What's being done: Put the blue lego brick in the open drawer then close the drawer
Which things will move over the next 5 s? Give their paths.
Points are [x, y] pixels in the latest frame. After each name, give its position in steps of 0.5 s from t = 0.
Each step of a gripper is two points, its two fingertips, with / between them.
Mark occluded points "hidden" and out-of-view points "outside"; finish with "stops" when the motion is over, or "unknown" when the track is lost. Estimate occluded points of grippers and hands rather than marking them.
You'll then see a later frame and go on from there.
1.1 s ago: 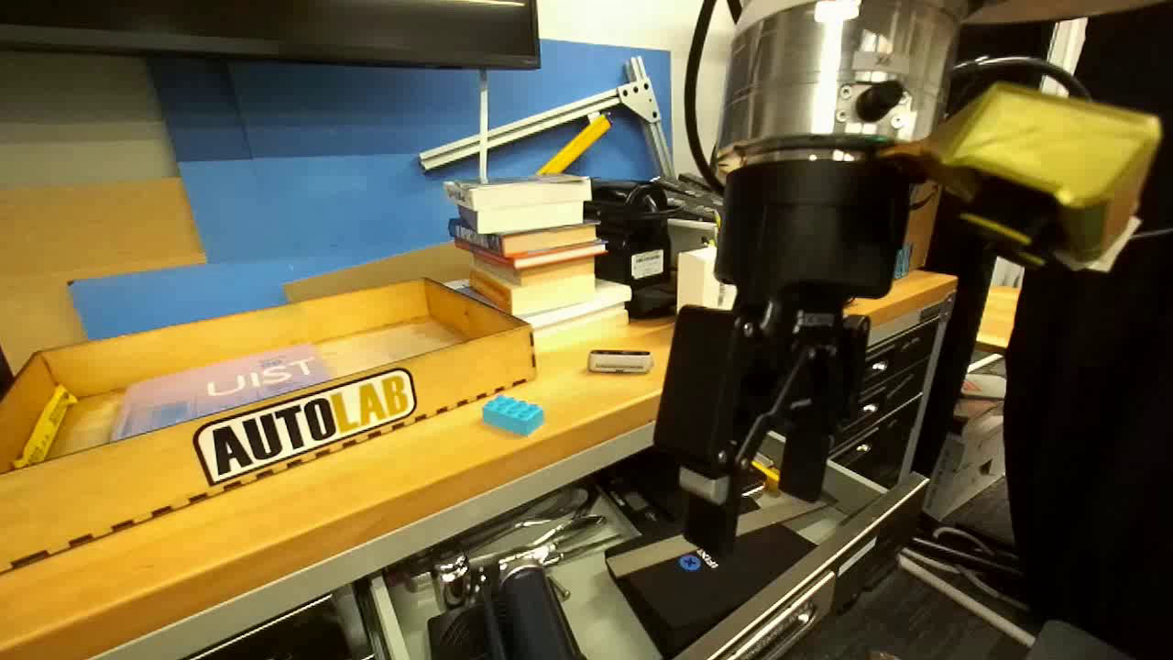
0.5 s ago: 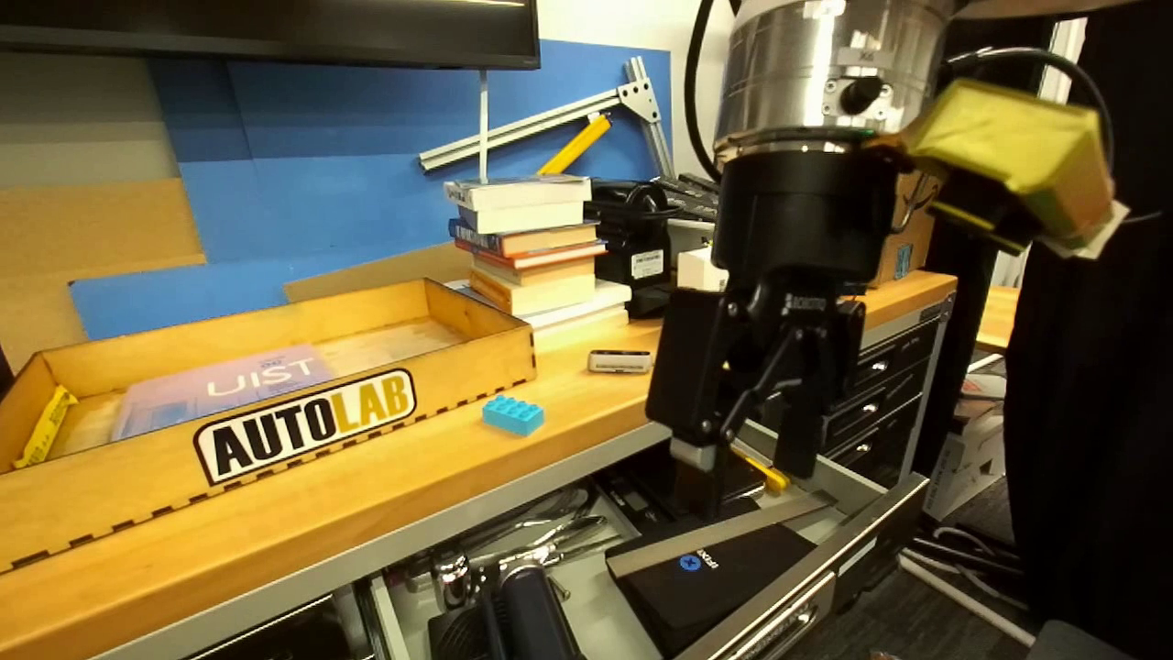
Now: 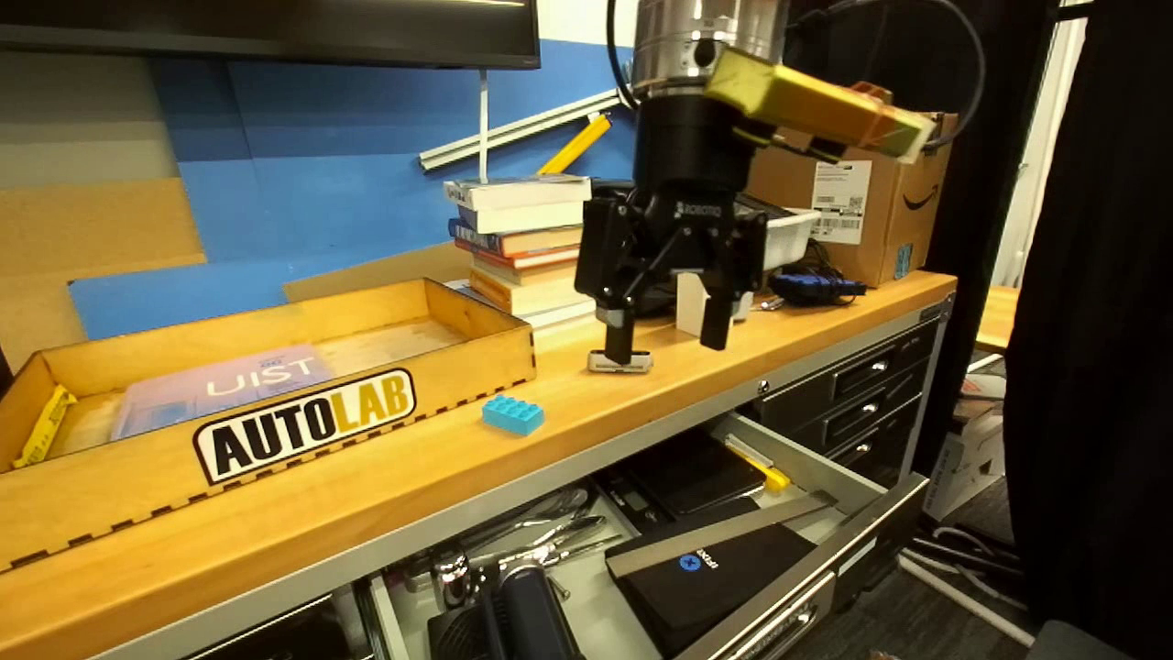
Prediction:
blue lego brick: [513, 414] [513, 414] [513, 414] [513, 414] [531, 428] [558, 447] [591, 475] [644, 525] [682, 561] [682, 561] hidden
gripper: [708, 346]/[622, 359] [612, 346]/[535, 366] [568, 373]/[496, 393] [548, 395]/[478, 415] [521, 417]/[486, 426] [525, 422]/[495, 425] [625, 479]/[590, 482] [699, 509]/[647, 511] [744, 545]/[639, 546] [809, 631]/outside outside

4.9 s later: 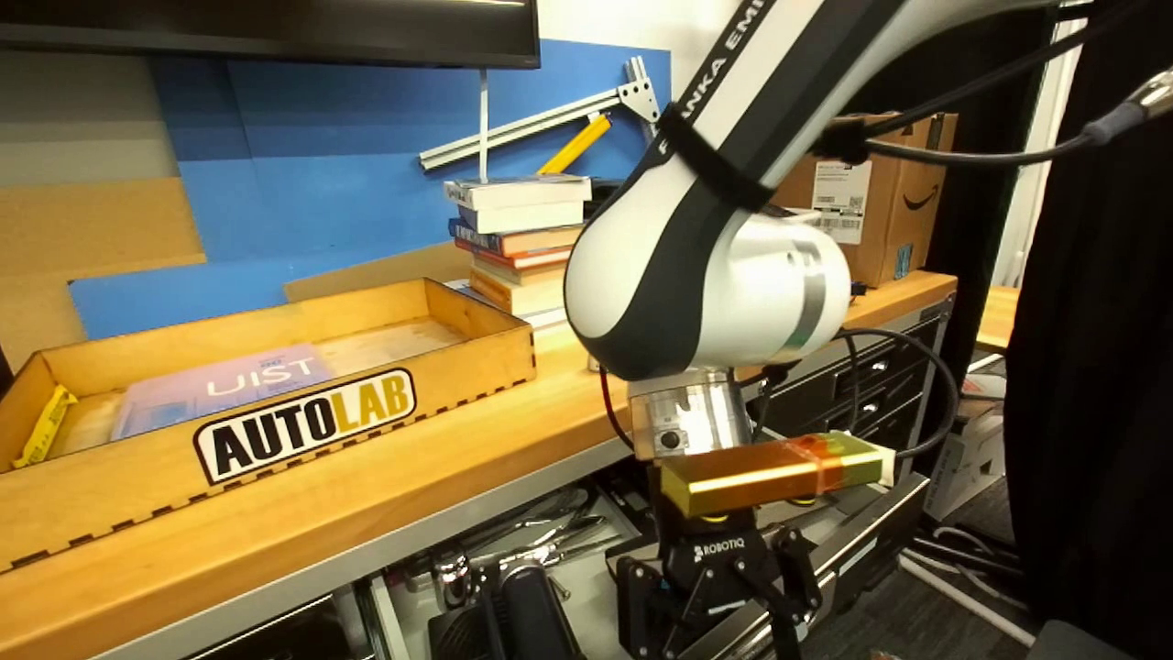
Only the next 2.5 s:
black metal tool drawer: [663, 561] [634, 548] [604, 535] [580, 523] [565, 512] [557, 506]
gripper: outside outside [677, 619]/[581, 639] [651, 574]/[564, 592] [629, 530]/[550, 548] [597, 509]/[512, 523]

